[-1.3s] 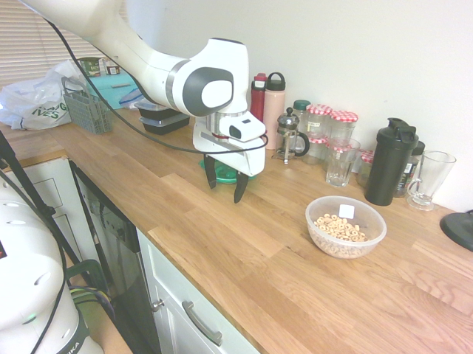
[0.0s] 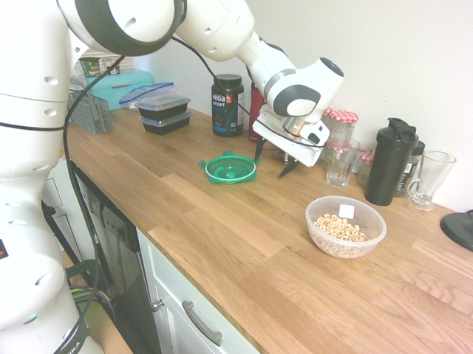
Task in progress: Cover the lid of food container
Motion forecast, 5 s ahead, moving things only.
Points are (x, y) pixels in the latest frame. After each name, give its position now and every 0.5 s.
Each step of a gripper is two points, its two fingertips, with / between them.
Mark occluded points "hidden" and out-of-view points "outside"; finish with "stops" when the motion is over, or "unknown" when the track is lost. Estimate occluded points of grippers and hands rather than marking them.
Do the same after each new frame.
green plastic lid with white handle: (230, 168) (230, 168) (230, 168) (230, 168) (225, 167) (221, 167) (227, 166) (243, 140) (253, 138) (296, 133) (343, 134)
gripper: (280, 174)/(258, 159) (268, 172)/(249, 154) (258, 175)/(241, 157) (251, 177)/(234, 158) (244, 177)/(231, 162) (240, 177)/(234, 170) (241, 171)/(241, 170) (261, 132)/(261, 131) (267, 121)/(267, 121) (307, 110)/(307, 110) (342, 101)/(342, 101)

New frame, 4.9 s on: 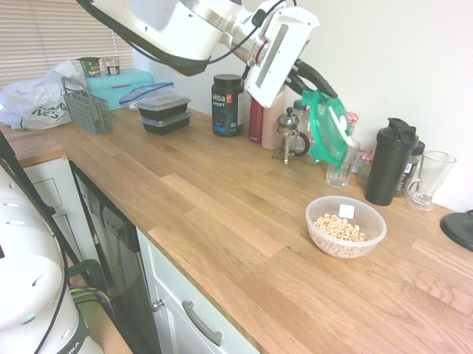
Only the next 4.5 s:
green plastic lid with white handle: (327, 129) (375, 161) (375, 182) (364, 194) (358, 206) (353, 207) (351, 205) (348, 205) (340, 209) (338, 213)
gripper: (331, 98)/(331, 98) (368, 127)/(368, 127) (362, 143)/(362, 143) (351, 164)/(351, 164) (348, 172)/(348, 172) (342, 173)/(342, 173) (341, 170)/(341, 170) (337, 172)/(337, 172) (316, 182)/(312, 189) (316, 170)/(297, 180)

